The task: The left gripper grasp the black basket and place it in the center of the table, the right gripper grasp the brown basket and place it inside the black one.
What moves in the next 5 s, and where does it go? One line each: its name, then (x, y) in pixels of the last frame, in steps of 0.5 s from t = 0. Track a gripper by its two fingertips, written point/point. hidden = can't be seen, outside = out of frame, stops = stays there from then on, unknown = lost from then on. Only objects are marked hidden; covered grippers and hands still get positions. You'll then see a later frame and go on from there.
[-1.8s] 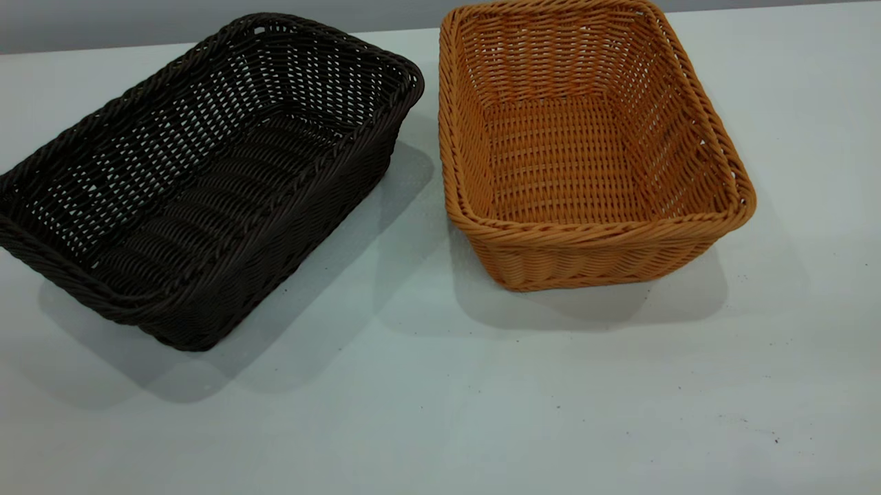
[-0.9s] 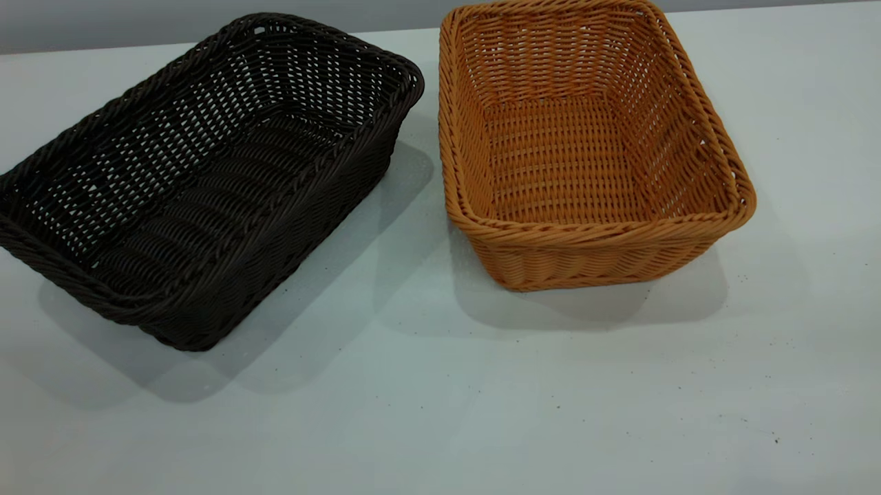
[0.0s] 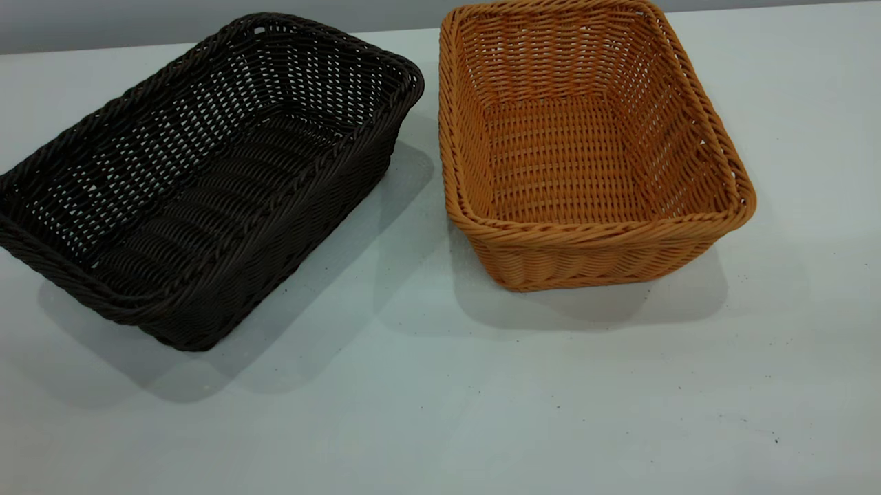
right gripper: outside outside outside outside outside (673, 19)/(687, 144) (556, 167)/(588, 285) (534, 198)/(575, 302) (521, 197)/(562, 292) (520, 201)/(561, 286) (535, 197)/(574, 275)

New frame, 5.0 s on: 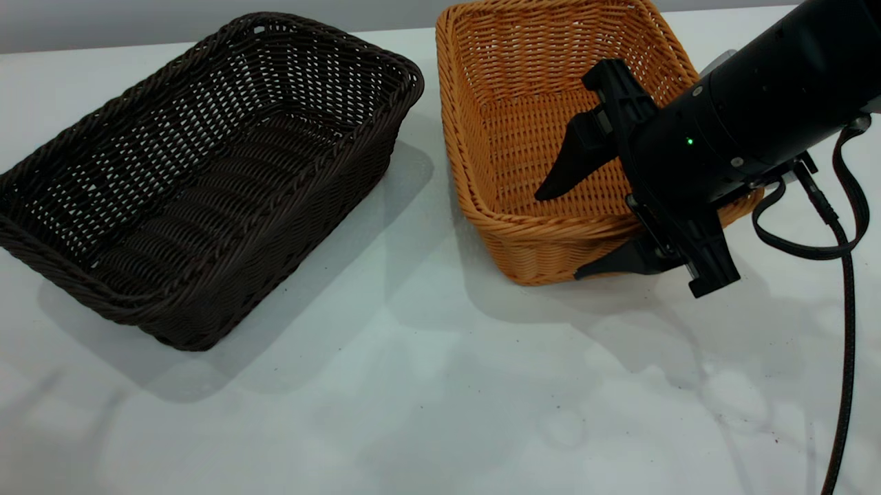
black wicker basket: (209, 179) (209, 179) (206, 181) (202, 182) (201, 183) (201, 183) (201, 183) (201, 183) (202, 184) (221, 194) (297, 226)
brown wicker basket: (589, 139) (588, 129) (602, 93) (615, 57) (670, 4) (692, 3) hidden hidden hidden hidden hidden
left gripper: outside outside outside outside outside outside outside (279, 180)/(223, 123) (279, 251)/(229, 207) (259, 286)/(237, 254) (278, 343)/(265, 305)
right gripper: (535, 197)/(574, 275) (558, 205)/(574, 256) (598, 161)/(608, 205) (639, 117)/(643, 154) (725, 30)/(731, 66) outside outside outside outside outside outside

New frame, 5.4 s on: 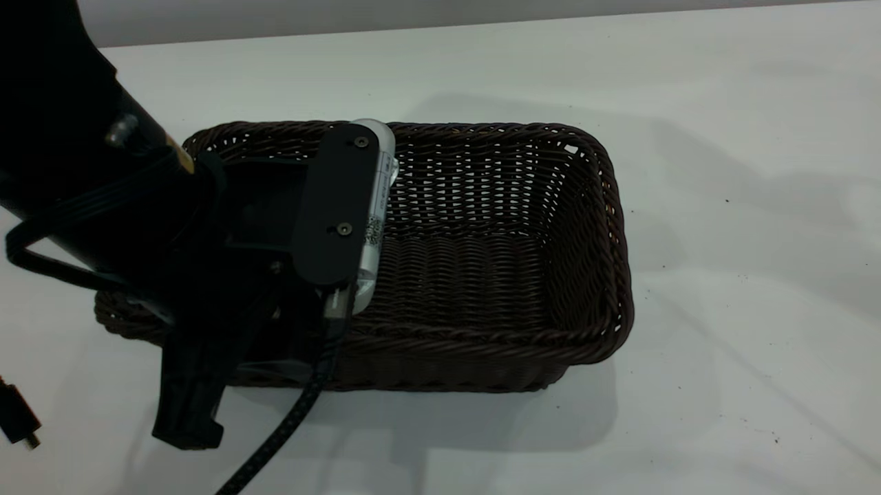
brown wicker basket: hidden hidden hidden hidden hidden hidden (350, 110) (344, 135) (340, 160) (347, 171) (343, 182)
left gripper: (308, 371)/(303, 334) (312, 379)/(306, 315) (324, 361)/(314, 266) outside outside outside outside outside outside outside outside
right gripper: outside outside outside outside outside outside (589, 132)/(635, 121) (580, 154)/(624, 140) (570, 177)/(614, 162) (567, 191)/(611, 178) (569, 200)/(615, 186)

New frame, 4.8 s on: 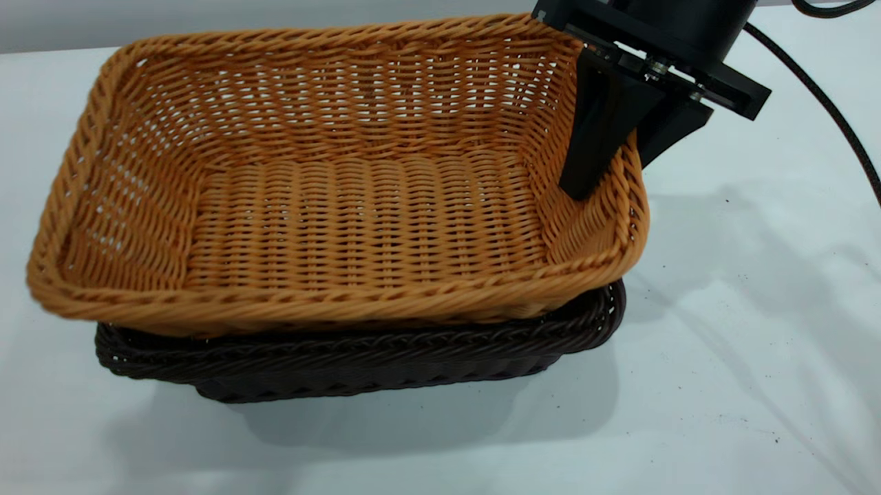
black wicker basket: (366, 260) (366, 260) (359, 270) (351, 276) (352, 273) (350, 276) (343, 269) stops
brown wicker basket: (344, 177) (341, 188) (332, 206) (329, 213) (333, 218) (329, 221) (321, 213) stops
right gripper: (571, 195)/(617, 182) (566, 206)/(612, 192) (557, 223)/(603, 207) (544, 223)/(607, 210) (520, 214)/(622, 214) (518, 196)/(617, 216) (501, 96)/(578, 115) outside outside outside outside

